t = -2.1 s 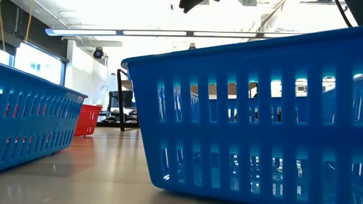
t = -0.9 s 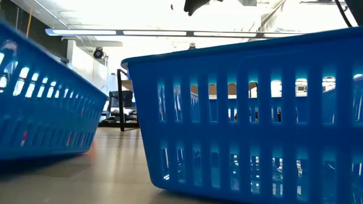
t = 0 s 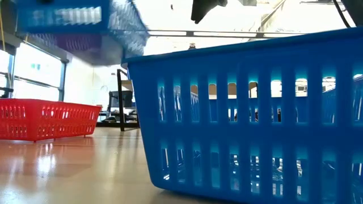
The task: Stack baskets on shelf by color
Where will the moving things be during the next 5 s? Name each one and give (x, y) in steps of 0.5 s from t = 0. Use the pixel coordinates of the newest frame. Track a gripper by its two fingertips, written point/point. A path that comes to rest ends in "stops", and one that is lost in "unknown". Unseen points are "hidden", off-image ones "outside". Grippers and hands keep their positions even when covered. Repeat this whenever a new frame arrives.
blue plastic basket: (86, 27) (117, 15) (133, 14) (141, 25) (142, 40) (145, 55) (146, 61) hidden hidden hidden hidden
robot's left gripper: (71, 15)/(71, 15) outside (124, 10)/(124, 10) (133, 23)/(133, 23) (134, 36)/(134, 36) (136, 50)/(136, 50) (138, 58)/(138, 58) (139, 58)/(138, 58) (142, 48)/(141, 47) (143, 42)/(141, 39) (139, 34)/(136, 29)
robot's right gripper: (194, 20)/(196, 22) (197, 22)/(199, 24) (197, 24)/(200, 25) (208, 5)/(211, 7) (211, 3)/(214, 5) (211, 3)/(214, 5) (210, 3)/(214, 5) outside/(215, 1) outside outside outside

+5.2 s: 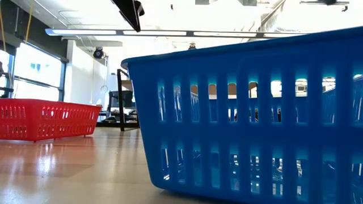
black plastic basket: hidden hidden hidden hidden hidden hidden hidden (352, 54) (301, 40) (242, 27) (210, 27)
robot's left gripper: (138, 31)/(136, 26) (138, 27)/(135, 21) (137, 26)/(135, 20) (137, 26)/(135, 20) (137, 26)/(136, 20) (137, 26)/(136, 20) (137, 26)/(136, 20) (138, 28)/(137, 23) (138, 37)/(137, 33) (135, 41)/(136, 38) (135, 41)/(136, 38)
robot's right gripper: outside/(334, 5) outside outside outside outside outside outside outside (342, 22)/(342, 22) (247, 19)/(247, 19) (221, 24)/(221, 24)

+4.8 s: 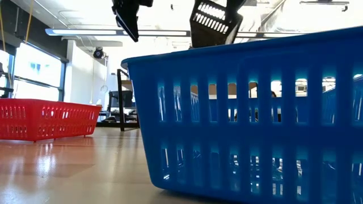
black plastic basket: (215, 25) (201, 31) (195, 37) (194, 40) (191, 47) (189, 54) hidden hidden hidden hidden hidden
robot's left gripper: (135, 41)/(136, 38) (136, 41)/(137, 38) (134, 41)/(138, 38) (133, 41)/(138, 37) (134, 38)/(139, 33) (134, 37)/(139, 32) (134, 37)/(139, 32) (135, 37)/(139, 32) (135, 37)/(139, 32) (133, 38)/(137, 32) (113, 39)/(117, 34)
robot's right gripper: (226, 22)/(226, 22) (211, 33)/(211, 33) (203, 41)/(203, 41) (203, 43)/(203, 43) (205, 52)/(205, 52) (204, 60)/(204, 60) (207, 65)/(207, 65) (203, 65)/(202, 64) (199, 60)/(199, 60) (203, 52)/(203, 52) (204, 33)/(204, 34)

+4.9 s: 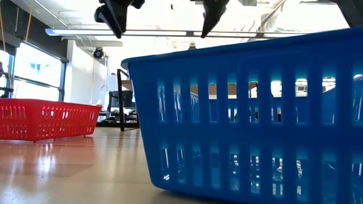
red plastic basket: (47, 120) (47, 120) (47, 120) (47, 120) (47, 120) (47, 120) (58, 115) (93, 74) (128, 32) (139, 23) (143, 29)
robot's left gripper: (119, 38)/(123, 33) (86, 48)/(93, 44) (54, 75)/(62, 75) (38, 95)/(49, 97) (38, 117)/(49, 118) (46, 117)/(48, 118) (63, 112)/(63, 112) (103, 78)/(103, 78) (124, 46)/(124, 46) (131, 37)/(131, 37) (132, 42)/(132, 42)
robot's right gripper: (203, 35)/(203, 36) (205, 30)/(205, 31) (208, 31)/(208, 32) (207, 20)/(207, 22) (210, 1)/(209, 5) outside outside outside outside outside outside

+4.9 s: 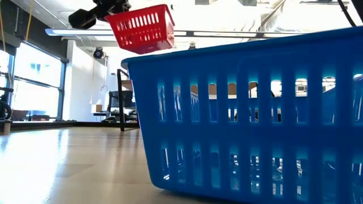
red plastic basket: (142, 29) (143, 29) (152, 28) (166, 30) (180, 32) (197, 24) (213, 22) (226, 32) (226, 43) (227, 50) hidden
robot's left gripper: (132, 41)/(132, 41) (134, 41)/(134, 41) (139, 38)/(140, 38) (137, 39)/(144, 35) (137, 32)/(143, 26) (132, 18)/(136, 13) (128, 13)/(132, 8) stops
robot's right gripper: outside (148, 2)/(148, 8) (159, 23)/(160, 24) (169, 27)/(169, 27) (191, 28)/(191, 28) (205, 14)/(205, 14) (222, 15)/(222, 15) (236, 27)/(236, 27) (236, 42)/(236, 42) (237, 49)/(237, 49) (235, 59)/(235, 59)

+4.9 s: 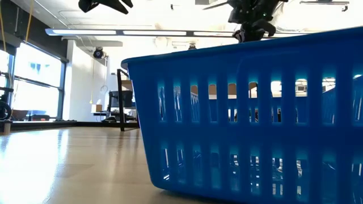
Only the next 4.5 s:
robot's left gripper: (128, 13)/(132, 8) (128, 15)/(132, 11) (128, 15)/(132, 11) (128, 15)/(132, 11) (128, 16)/(132, 12) (128, 20)/(131, 18) stops
robot's right gripper: (236, 58)/(236, 58) (236, 59)/(236, 59) (238, 60)/(237, 60) (240, 56)/(239, 56) (254, 49)/(254, 51) (261, 48)/(264, 50) (270, 42)/(274, 45) (281, 31)/(287, 35) (290, 36)/(295, 38) (291, 41)/(295, 42)

